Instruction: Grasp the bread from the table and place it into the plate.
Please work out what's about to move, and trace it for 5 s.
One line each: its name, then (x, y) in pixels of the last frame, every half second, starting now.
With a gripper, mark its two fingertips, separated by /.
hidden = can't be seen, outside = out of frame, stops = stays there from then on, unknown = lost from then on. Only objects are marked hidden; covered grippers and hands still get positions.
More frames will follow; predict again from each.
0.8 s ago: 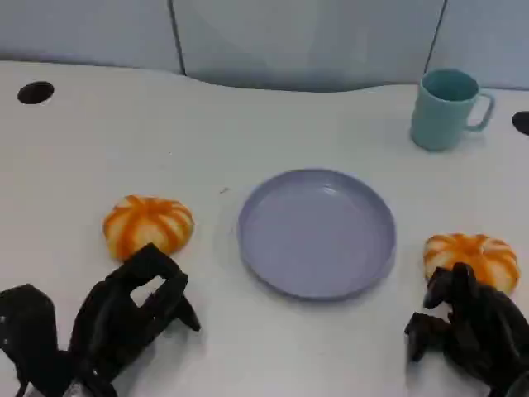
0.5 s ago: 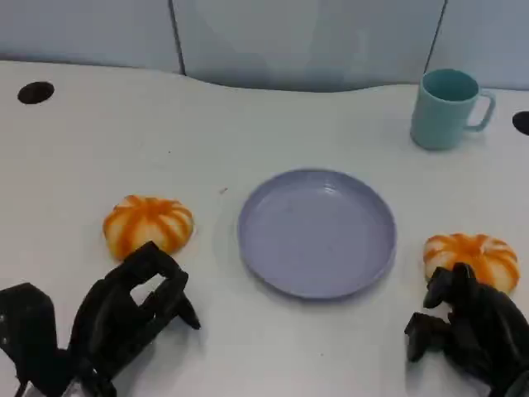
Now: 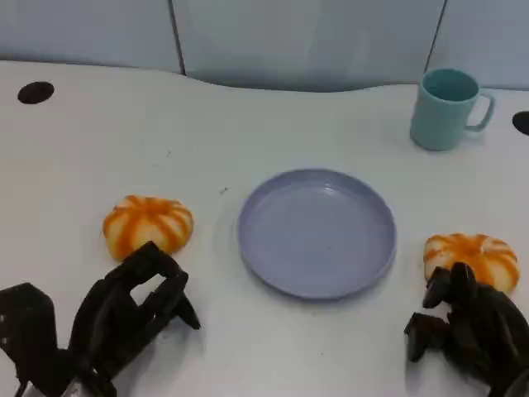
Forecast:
orange-striped round bread: (148, 227) (148, 227) (148, 227) (148, 227) (148, 227) (148, 227) (148, 227) (152, 228) (183, 215) (228, 190) (273, 166)
left gripper: (197, 327)/(172, 296) (194, 321)/(174, 291) (182, 301)/(180, 245) (169, 281)/(186, 198) (157, 268)/(185, 178) (148, 263)/(178, 194) (150, 258)/(174, 204) (152, 254)/(173, 211) (174, 240)/(199, 199) (212, 218)/(241, 175) (249, 196)/(283, 151)
right gripper: (414, 359)/(427, 306) (414, 359)/(427, 306) (410, 360)/(424, 306) (406, 360)/(422, 307) (405, 362)/(421, 308) (407, 365)/(422, 310) (410, 369)/(425, 314) (415, 377)/(429, 321) (415, 379)/(430, 322) (413, 376)/(428, 319) (411, 373)/(426, 316)

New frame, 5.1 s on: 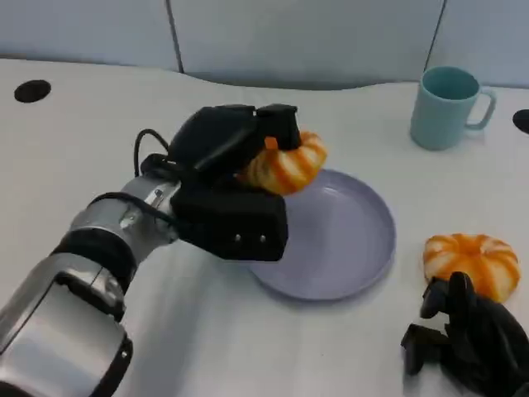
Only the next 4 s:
orange-striped round bread: (282, 161) (307, 187) (308, 211) (294, 239) (291, 241) stops
left gripper: (256, 192)/(291, 146) (284, 213)/(318, 175) (289, 226)/(324, 188) (294, 229)/(328, 170) (299, 211)/(317, 136) (289, 218)/(293, 142) (258, 262)/(249, 207) (226, 307)/(204, 271) (207, 333)/(178, 310)

